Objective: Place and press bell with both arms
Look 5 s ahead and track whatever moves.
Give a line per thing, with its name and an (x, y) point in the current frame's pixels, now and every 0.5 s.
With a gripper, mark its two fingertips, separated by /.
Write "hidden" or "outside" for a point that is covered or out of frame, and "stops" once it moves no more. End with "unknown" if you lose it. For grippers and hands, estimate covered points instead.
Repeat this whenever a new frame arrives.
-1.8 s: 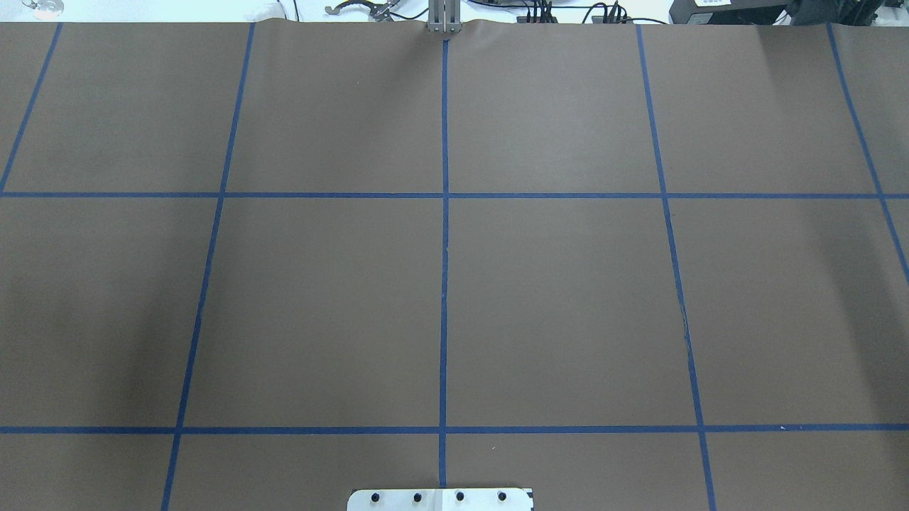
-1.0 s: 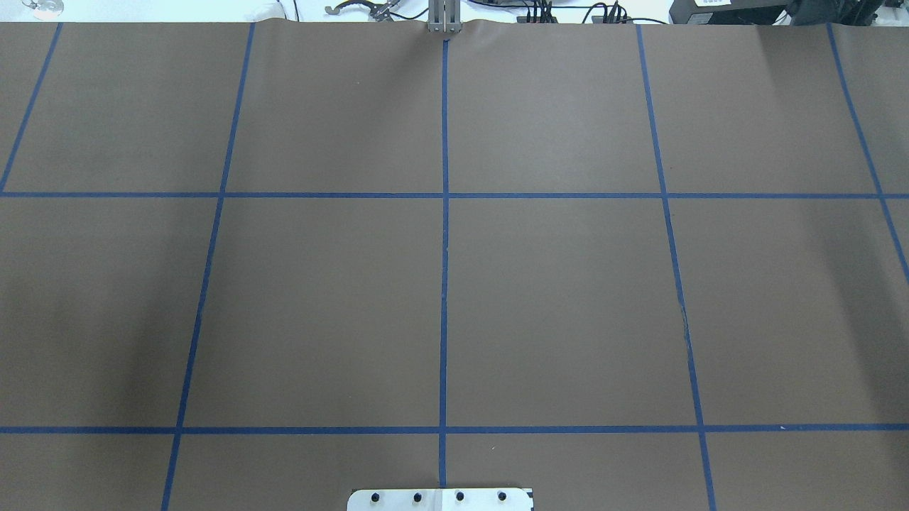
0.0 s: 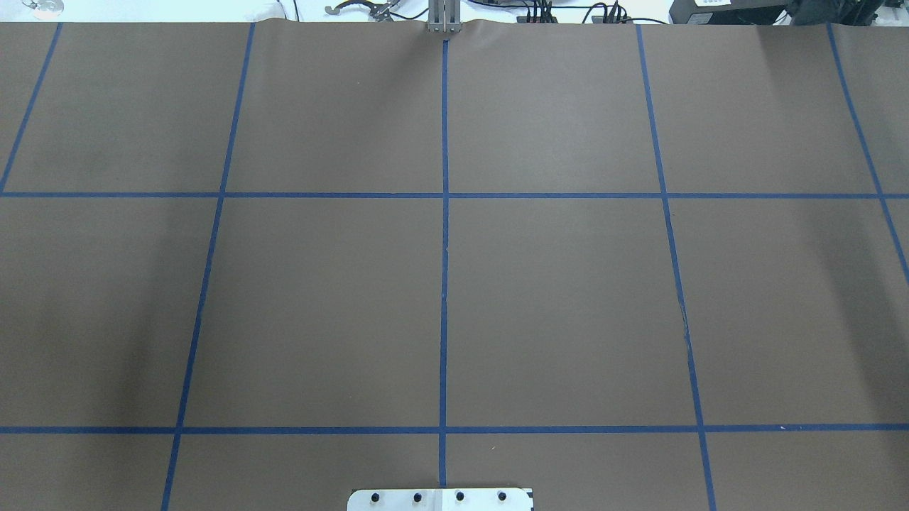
robot's right gripper: outside outside outside outside outside outside outside outside (826, 177)/(881, 164) (764, 173)/(814, 156) (745, 172)/(794, 153)

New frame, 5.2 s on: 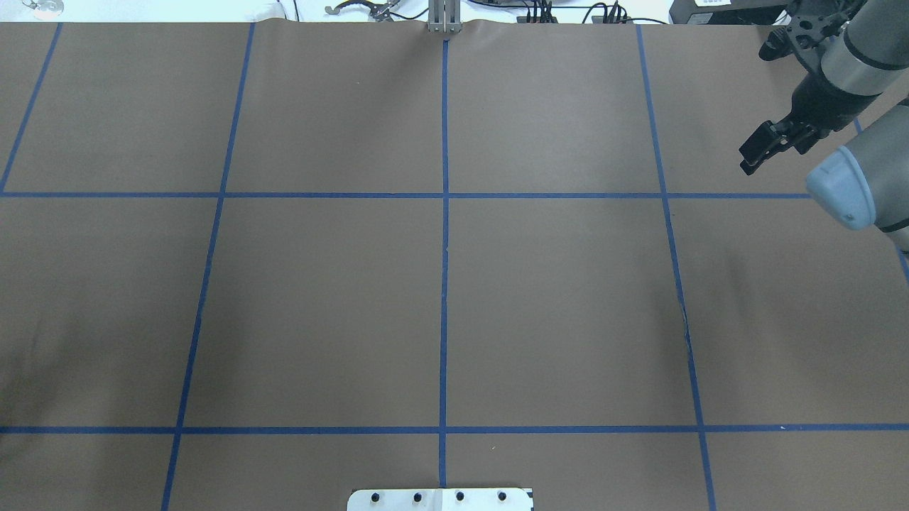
robot's right gripper: (747, 170)/(796, 150) (749, 168)/(799, 147) (748, 167)/(798, 147) (746, 165)/(796, 144) (747, 163)/(797, 142) (747, 163)/(798, 142) (748, 163)/(798, 142) (748, 162)/(798, 141) (750, 161)/(800, 140) (749, 158)/(800, 136) (742, 143)/(792, 118)

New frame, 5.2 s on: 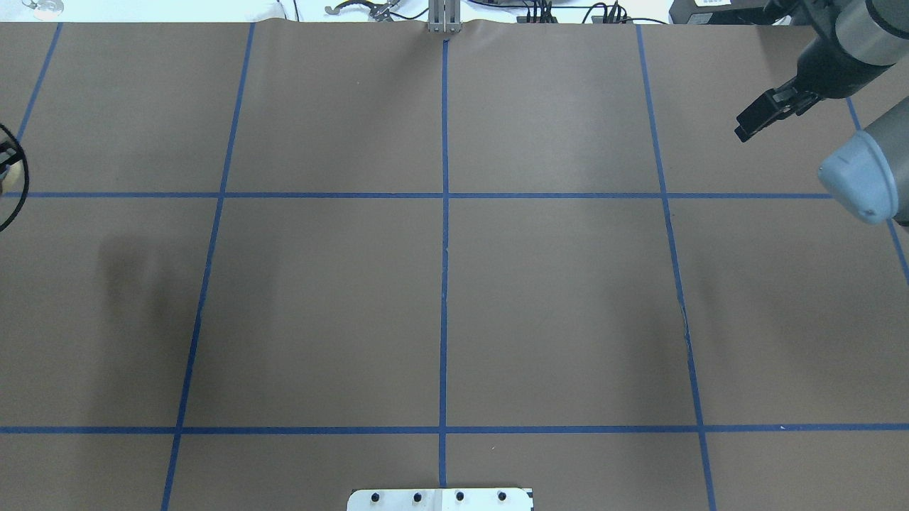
blue call bell: (6, 172) (157, 191) (286, 209) (364, 223) (443, 238) (467, 239) (477, 236) (477, 237) (476, 238) (474, 238) hidden
robot's left gripper: outside/(21, 153) (144, 158)/(179, 149) (288, 203)/(323, 205) (344, 209)/(377, 220) (438, 218)/(469, 236) (478, 219)/(506, 240) stops
robot's right gripper: (741, 135)/(792, 110) (733, 126)/(785, 101) (704, 133)/(763, 124) (676, 149)/(736, 144) (652, 165)/(712, 160) (649, 169)/(708, 164) stops

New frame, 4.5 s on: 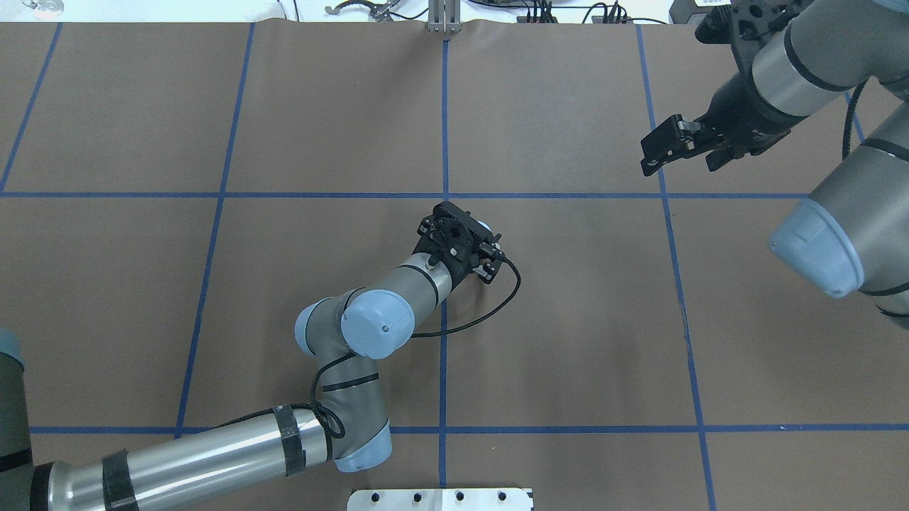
robot's left gripper: (475, 215)/(502, 235) (474, 215)/(502, 236) (472, 207)/(514, 237) (460, 154)/(503, 184) (370, 114)/(417, 139) (230, 99)/(277, 115) (150, 88)/(196, 104) (139, 88)/(185, 104) stops
robot's right gripper: (646, 170)/(706, 165) (645, 169)/(704, 164) (644, 168)/(704, 163) (635, 155)/(696, 152) (615, 144)/(675, 143) (573, 147)/(632, 149) (501, 181)/(544, 184) (486, 214)/(489, 214) (477, 221)/(477, 221) stops

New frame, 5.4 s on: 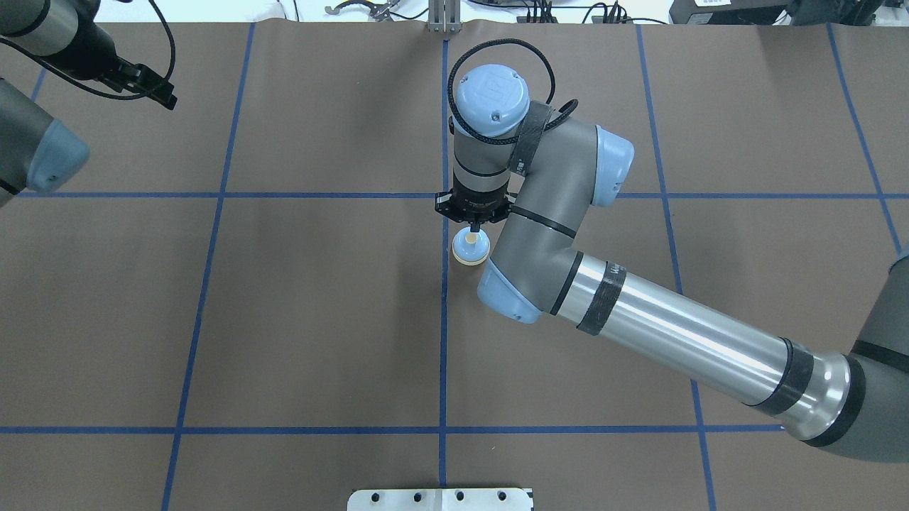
robot's left gripper: (134, 91)/(181, 107) (134, 90)/(180, 106) (129, 86)/(176, 102) (125, 82)/(173, 98) (85, 85)/(134, 100) (31, 101)/(82, 114) outside/(39, 135) outside outside outside outside
robot's right gripper: (476, 228)/(476, 228) (475, 235)/(476, 235) (471, 234)/(472, 234) (465, 203)/(480, 204) (521, 178)/(574, 181) (621, 165)/(677, 159) (692, 156)/(749, 148) (831, 155)/(888, 143) outside outside outside

